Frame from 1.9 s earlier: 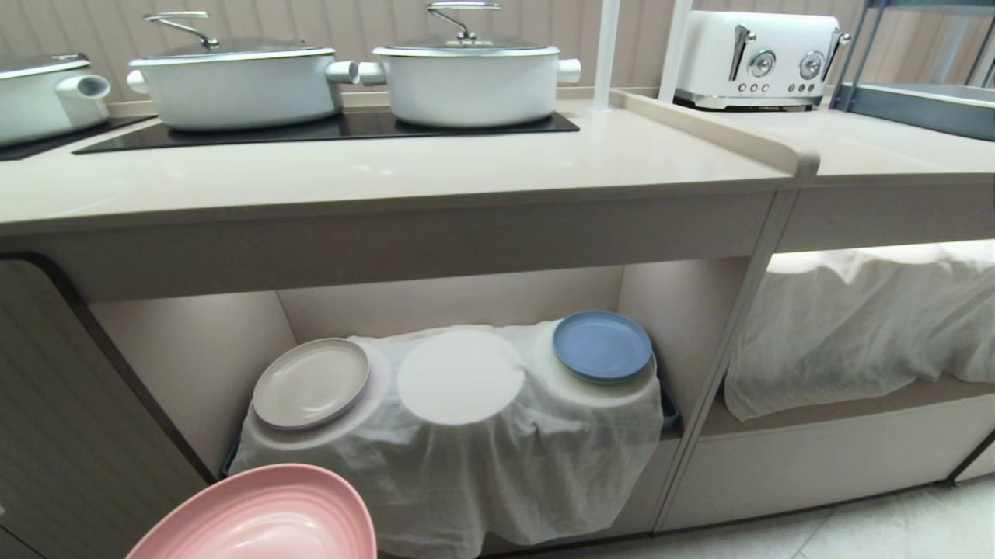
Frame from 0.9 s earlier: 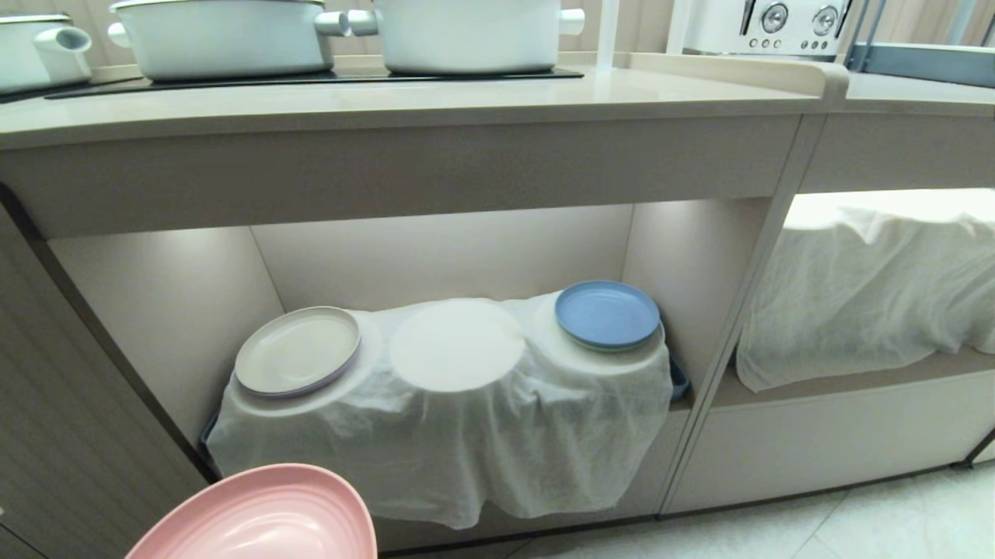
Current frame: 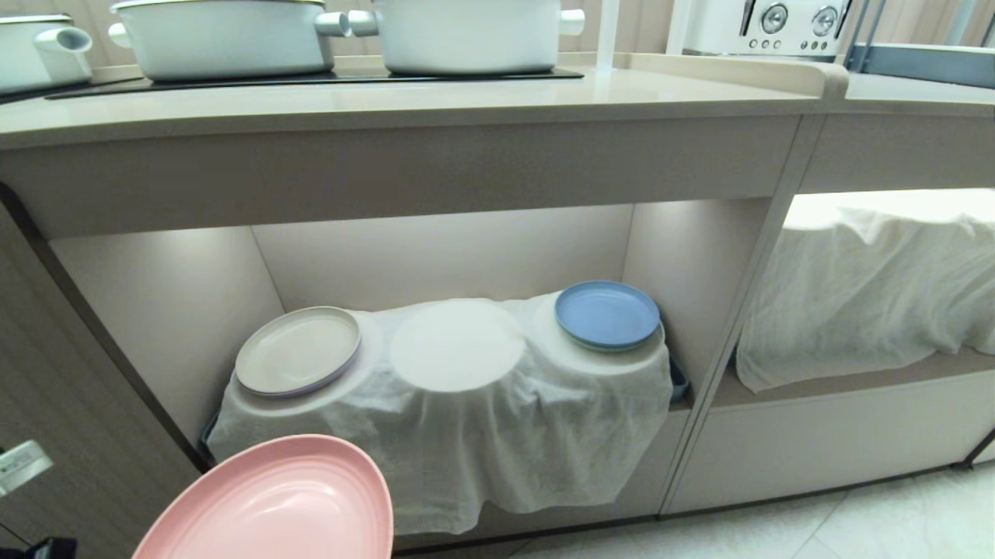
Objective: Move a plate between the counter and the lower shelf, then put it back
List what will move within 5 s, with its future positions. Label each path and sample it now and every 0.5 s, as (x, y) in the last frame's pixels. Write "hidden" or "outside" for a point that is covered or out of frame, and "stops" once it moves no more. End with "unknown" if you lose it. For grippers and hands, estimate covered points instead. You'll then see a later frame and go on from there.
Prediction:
pink plate: (263, 529) (292, 515) (335, 489) (380, 461) (413, 436) (435, 412) (441, 388) (455, 358) (459, 347) stops
robot's left gripper: outside outside (218, 528) (289, 485) (314, 468) (354, 444) (371, 422) (394, 391) (402, 378) (403, 368) (405, 365)

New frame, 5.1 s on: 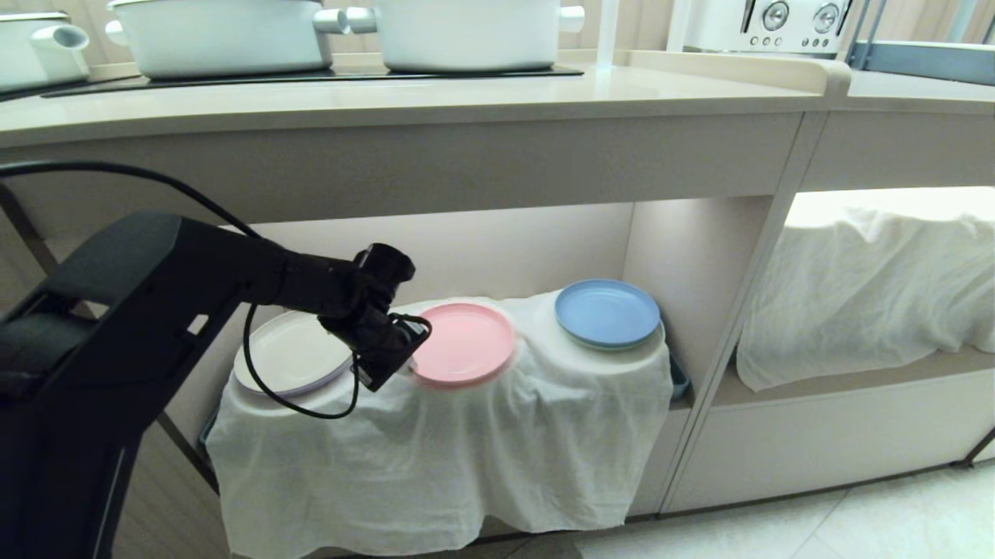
robot's left gripper: (406, 366) (405, 369) (408, 361) (408, 362) (407, 364) (407, 365) (407, 364) (400, 372) (386, 382) (367, 406) (356, 426)

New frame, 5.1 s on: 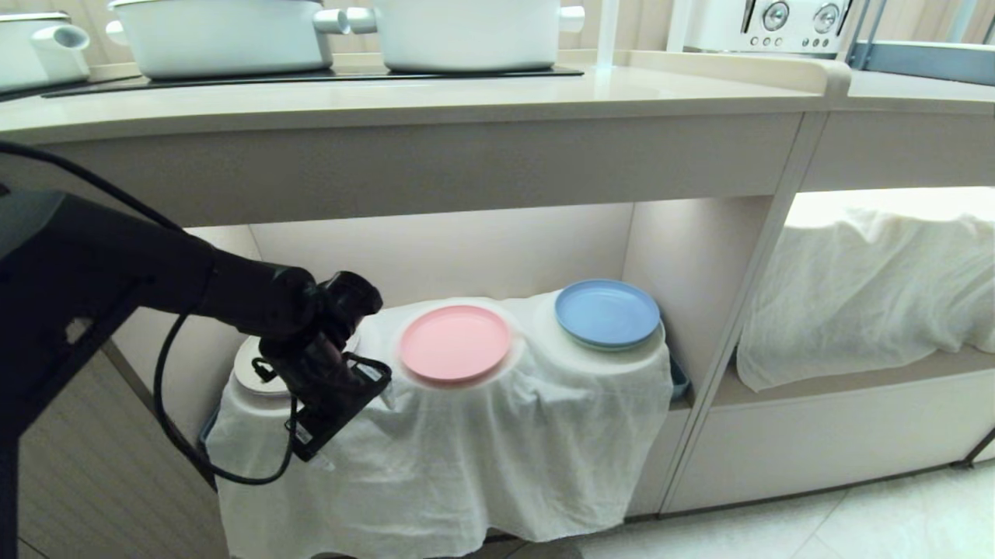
robot's left gripper: (354, 430) (325, 462) (276, 512) (187, 554) outside outside outside outside outside outside outside

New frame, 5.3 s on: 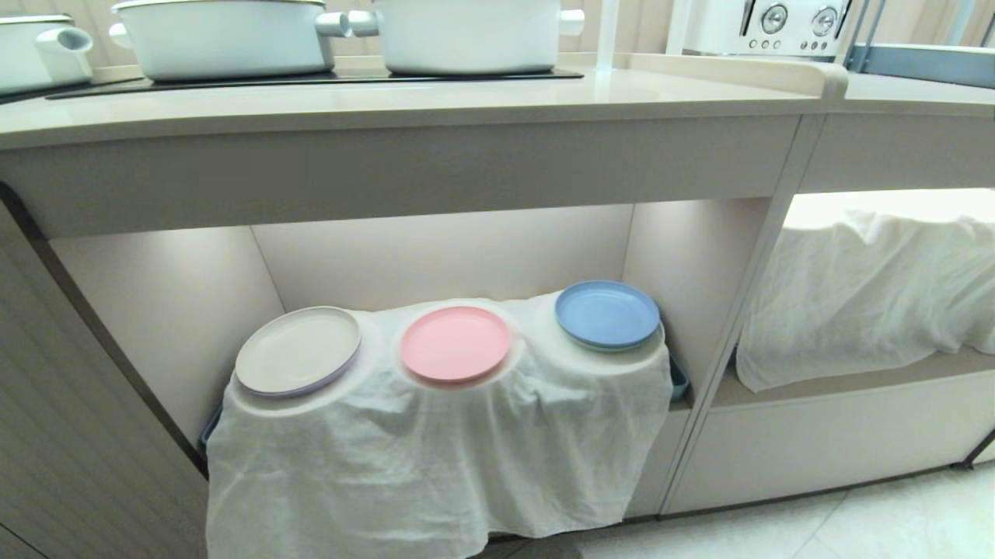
pink plate: (456, 343) (454, 343) (427, 343) (375, 343) (357, 343) (356, 343) (356, 343) (361, 342) (431, 328) (486, 320) (498, 320)

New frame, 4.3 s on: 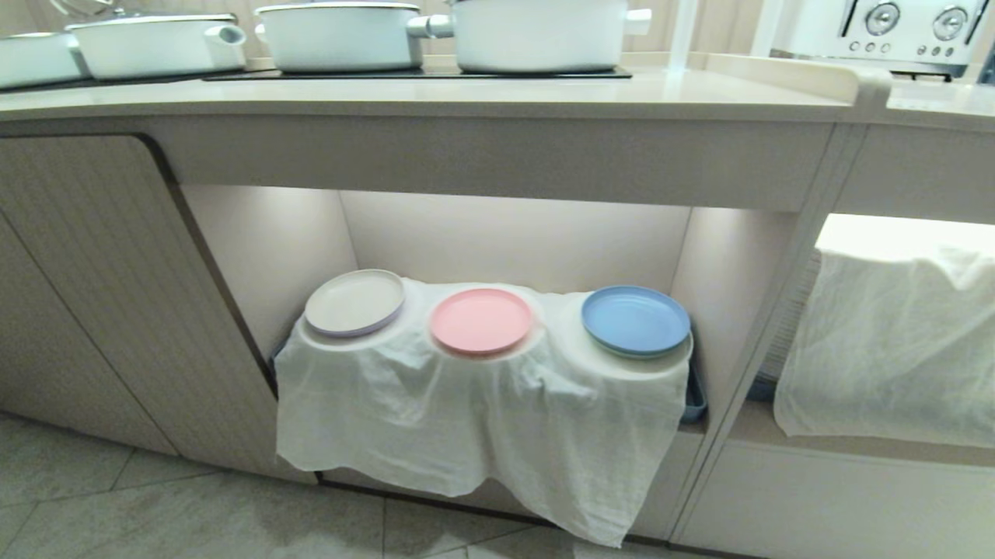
pink plate: (482, 320) (494, 320) (502, 320) stops
robot's left gripper: outside outside outside outside outside (41, 522) (215, 420) (345, 359) (403, 349) (421, 338) (433, 328)

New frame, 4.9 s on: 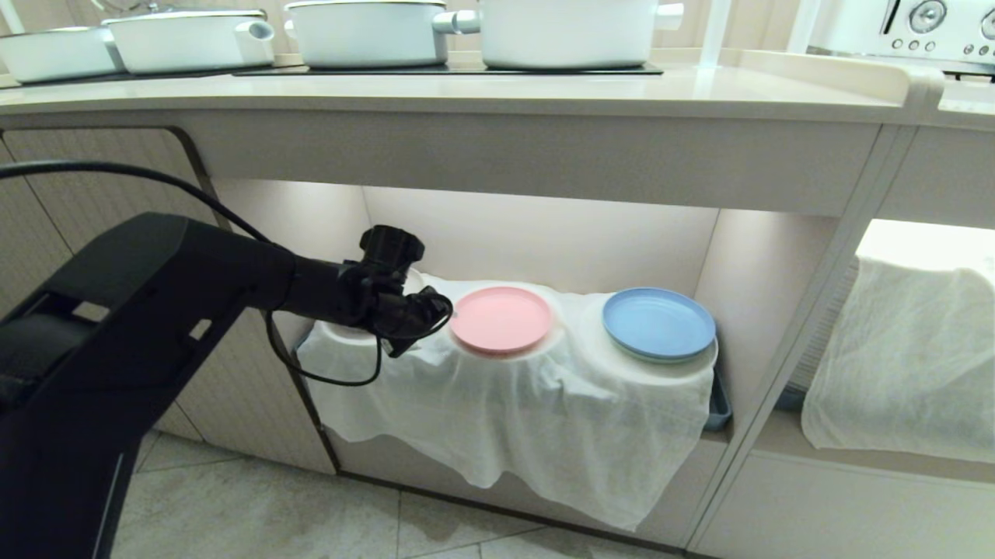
robot's left gripper: (431, 329) (445, 328) (452, 328) (458, 313) (460, 317) (459, 322) (458, 326) stops

